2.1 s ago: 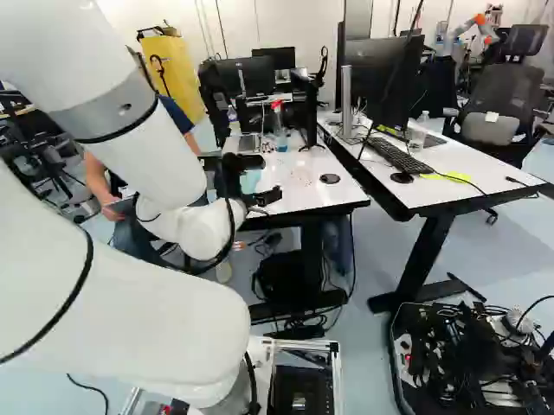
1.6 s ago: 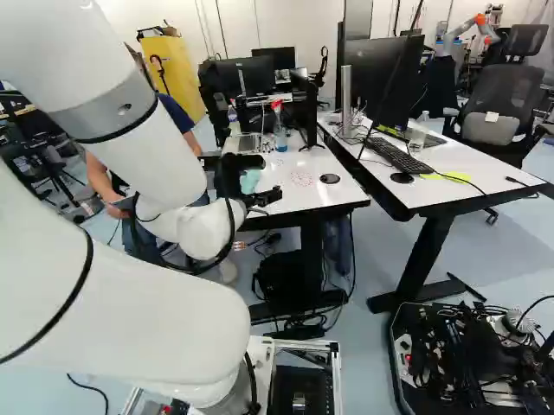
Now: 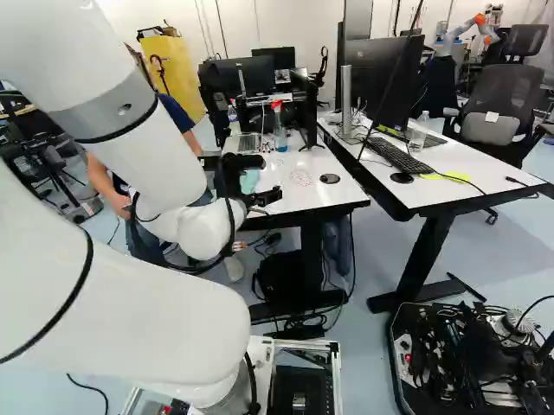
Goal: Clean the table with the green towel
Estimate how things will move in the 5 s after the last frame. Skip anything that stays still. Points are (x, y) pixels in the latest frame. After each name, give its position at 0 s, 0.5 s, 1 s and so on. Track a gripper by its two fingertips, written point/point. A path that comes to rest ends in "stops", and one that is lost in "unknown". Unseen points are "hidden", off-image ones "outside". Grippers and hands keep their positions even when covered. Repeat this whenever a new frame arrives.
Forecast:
robot's right gripper: (240, 190)/(277, 190) (240, 190)/(277, 190) (238, 177)/(275, 176) (232, 161)/(269, 159) (223, 157)/(259, 155) (219, 161)/(255, 159) (216, 162)/(250, 161) (215, 165)/(248, 165) (218, 168)/(250, 169) (220, 176)/(252, 176) (225, 181)/(250, 181)

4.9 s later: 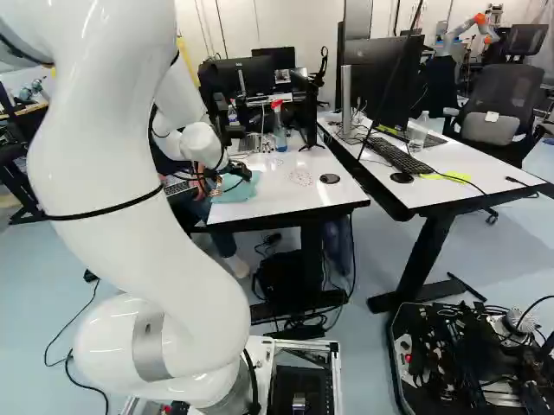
green towel: (236, 186) (235, 186) (234, 182) (234, 178) (241, 174) (248, 170) (257, 168) (271, 169) (284, 170) (291, 174) (298, 178)
robot's right gripper: (222, 181)/(252, 181) (236, 182)/(241, 182) (236, 178)/(239, 178) (234, 171)/(237, 171) (236, 162)/(239, 162) (245, 157)/(248, 157) (257, 158)/(261, 159) (270, 159)/(274, 160) (284, 159)/(288, 160) (298, 159)/(301, 160) (303, 167)/(306, 168)

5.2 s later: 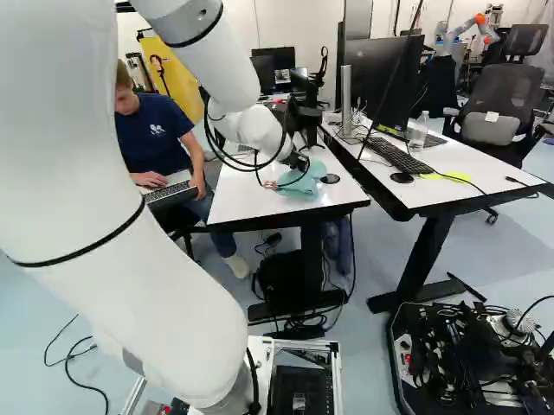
green towel: (301, 180) (301, 186) (301, 190) (299, 192) (300, 192) (302, 191) (305, 190) (307, 184) (305, 180) (301, 183) (300, 188)
robot's right gripper: (303, 171)/(306, 171) (303, 179)/(306, 180) (303, 180)/(306, 181) (301, 185)/(304, 186) (299, 189)/(303, 190) (300, 190)/(303, 191) (309, 185)/(312, 186) (310, 178)/(313, 179) (304, 173)/(307, 174) (300, 178)/(303, 179) (301, 185)/(304, 186)

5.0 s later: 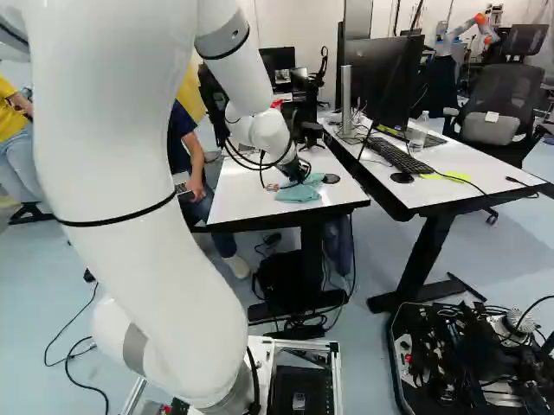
green towel: (300, 188) (306, 189) (316, 184) (313, 179) (311, 175) (302, 176) (293, 178) (291, 183) (289, 187) (288, 193) (287, 201)
robot's right gripper: (301, 185)/(304, 186) (311, 185)/(314, 186) (320, 179)/(323, 180) (318, 173)/(321, 174) (310, 169)/(313, 170) (299, 169)/(301, 170) (291, 174)/(294, 174) (290, 180)/(293, 181) (289, 179)/(292, 179) (288, 184)/(291, 185) (287, 192)/(290, 193)

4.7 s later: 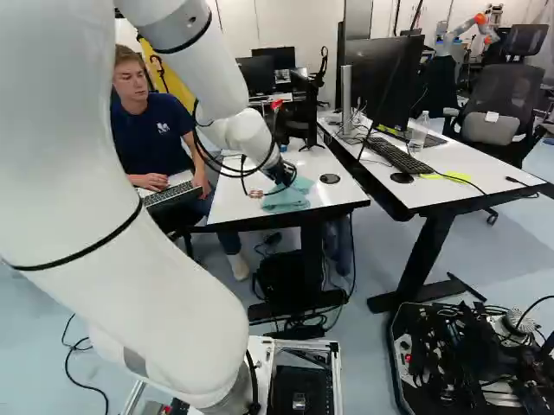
green towel: (287, 196) (287, 205) (287, 205) (287, 203) (287, 195) (288, 188) (290, 182) (291, 181) (291, 181) (293, 180) (296, 178)
robot's right gripper: (287, 187)/(291, 188) (286, 194)/(290, 195) (286, 194)/(290, 195) (287, 192)/(290, 193) (288, 185)/(291, 186) (289, 178)/(292, 179) (291, 173)/(294, 173) (292, 176)/(295, 176) (292, 177)/(295, 177) (292, 177)/(295, 178) (299, 176)/(302, 176)

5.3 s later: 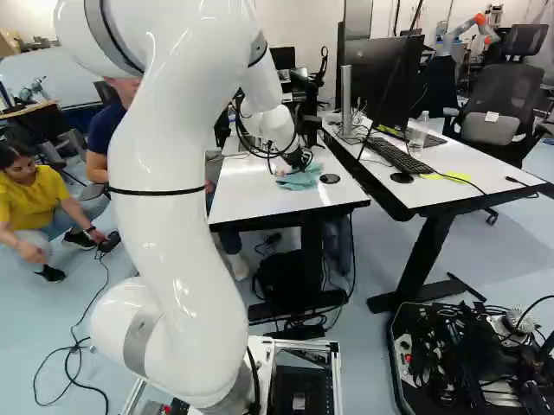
green towel: (299, 176) (298, 173) (293, 176) (295, 180) (301, 181) (305, 178) (303, 173) (293, 176) (289, 182) (286, 186) (285, 188)
robot's right gripper: (302, 173)/(305, 173) (297, 168)/(300, 169) (292, 173)/(295, 174) (294, 179)/(297, 179) (304, 179)/(307, 179) (308, 173)/(311, 174) (302, 170)/(304, 170) (291, 173)/(294, 173) (287, 178)/(290, 179) (286, 175)/(289, 176) (284, 180)/(287, 181)

